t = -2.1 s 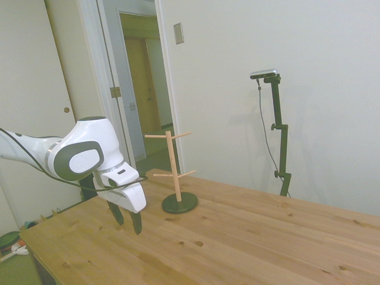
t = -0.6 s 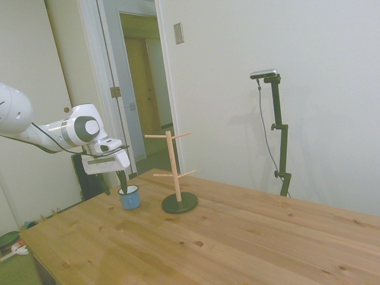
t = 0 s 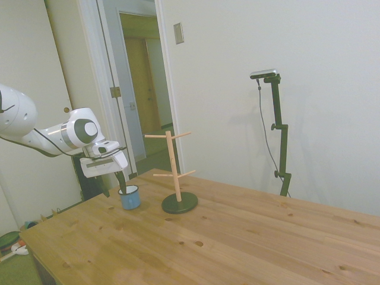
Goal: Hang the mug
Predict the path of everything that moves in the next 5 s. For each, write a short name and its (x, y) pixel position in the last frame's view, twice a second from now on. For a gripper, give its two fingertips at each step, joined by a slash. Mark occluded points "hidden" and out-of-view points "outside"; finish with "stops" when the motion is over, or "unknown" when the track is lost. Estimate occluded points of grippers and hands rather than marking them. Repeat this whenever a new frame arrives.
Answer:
blue mug: (129, 197) (129, 197) (129, 197) (129, 197) (129, 197) (129, 197) (129, 197) (129, 197) (129, 196) (132, 192) (135, 185)
gripper: (124, 191)/(109, 193) (124, 184)/(110, 187) (127, 182)/(114, 185) (126, 187)/(112, 190) (125, 190)/(111, 194) (126, 191)/(112, 195) (126, 194)/(112, 198) (127, 194)/(114, 198) (125, 194)/(119, 196) (123, 196)/(123, 196) (129, 187)/(129, 187)

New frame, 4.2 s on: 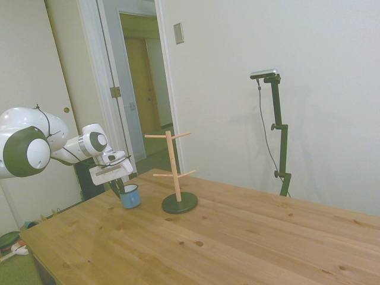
blue mug: (129, 196) (133, 189) (137, 182) (140, 176) (143, 172) (146, 172) (148, 171) (138, 163) (129, 151) (129, 137) (137, 135)
gripper: (125, 195)/(121, 196) (124, 195)/(124, 196) (131, 183)/(131, 183) (133, 176)/(133, 176) (136, 172)/(136, 172) (141, 171)/(141, 171) (143, 170)/(143, 170) (136, 168)/(136, 168) (121, 150)/(121, 150) (123, 137)/(123, 137) (132, 134)/(132, 134)

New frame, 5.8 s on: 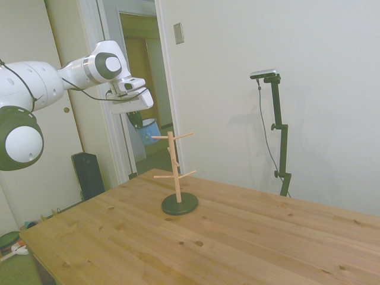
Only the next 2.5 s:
blue mug: (148, 132) (156, 132) (156, 140) (156, 147) (157, 152) (157, 152)
gripper: (142, 132)/(142, 132) (149, 132)/(149, 132) (150, 132)/(150, 132) (152, 131)/(148, 132) (147, 129)/(138, 131) (131, 136)/(117, 139)

